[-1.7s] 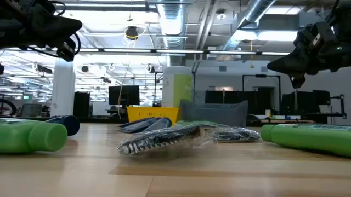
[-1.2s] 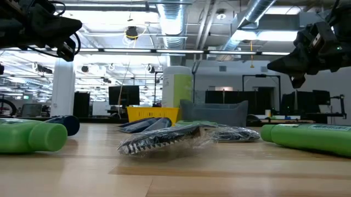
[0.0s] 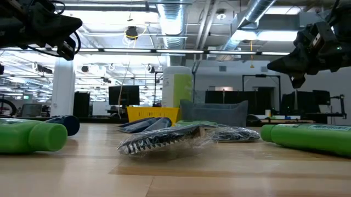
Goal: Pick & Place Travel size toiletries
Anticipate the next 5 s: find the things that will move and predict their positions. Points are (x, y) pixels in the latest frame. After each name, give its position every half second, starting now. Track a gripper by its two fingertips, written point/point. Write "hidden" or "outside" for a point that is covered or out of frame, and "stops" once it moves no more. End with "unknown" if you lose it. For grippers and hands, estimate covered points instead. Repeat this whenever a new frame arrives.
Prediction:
green travel bottle: (313, 138) (313, 138) (313, 138) (313, 138) (313, 138) (310, 138) (311, 138) (307, 137) (307, 137) (313, 137) (284, 100)
robot's right gripper: (267, 67)/(267, 67) (267, 35)/(267, 36) (246, 43)/(246, 46) (267, 67)/(270, 72) (288, 102)/(298, 110) (284, 136)/(295, 137) (279, 135)/(282, 136) (253, 131)/(261, 135) (258, 137)/(264, 139) (263, 139)/(265, 140) (248, 108)/(251, 109)

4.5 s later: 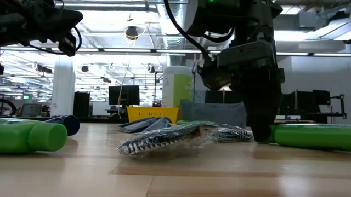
green travel bottle: (313, 137) (284, 100) (301, 55) (350, 7) hidden hidden hidden hidden hidden hidden hidden
robot's right gripper: (263, 139)/(265, 140) (248, 108)/(251, 109) (253, 20)/(254, 25) outside/(349, 9) outside outside outside outside outside outside (290, 53)/(291, 63)

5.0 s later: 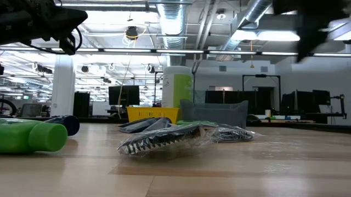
green travel bottle: (199, 125) (199, 125) (199, 125) (202, 114) (211, 86) (258, 52) hidden hidden hidden hidden hidden
robot's right gripper: (290, 53)/(291, 63) (224, 95)/(230, 98) (209, 124)/(217, 125) (211, 132)/(216, 131) (214, 106)/(216, 107) (320, 45)/(315, 50) outside outside outside outside outside

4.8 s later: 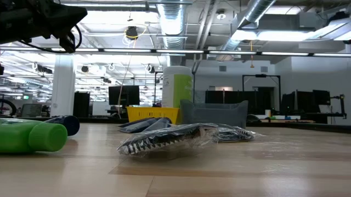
robot's left gripper: (87, 13)/(87, 12) (87, 13)/(87, 12) (87, 13)/(87, 12) (87, 13)/(87, 12) (88, 13)/(87, 13) (88, 12)/(87, 12) (86, 4)/(86, 3) outside (61, 25)/(61, 25) (73, 32)/(73, 32) (62, 69)/(60, 66)
robot's right gripper: outside outside outside outside outside outside (284, 22)/(272, 42) (318, 11)/(307, 24) outside outside outside

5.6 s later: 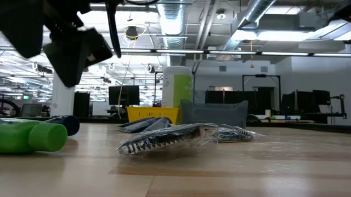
green travel bottle: (23, 136) (22, 136) (20, 136) (59, 93) (144, 31) hidden hidden hidden hidden hidden hidden
robot's left gripper: (72, 86)/(35, 59) (63, 140)/(31, 135) (53, 153)/(38, 153) (102, 100)/(96, 95) (192, 8)/outside outside outside outside outside stops

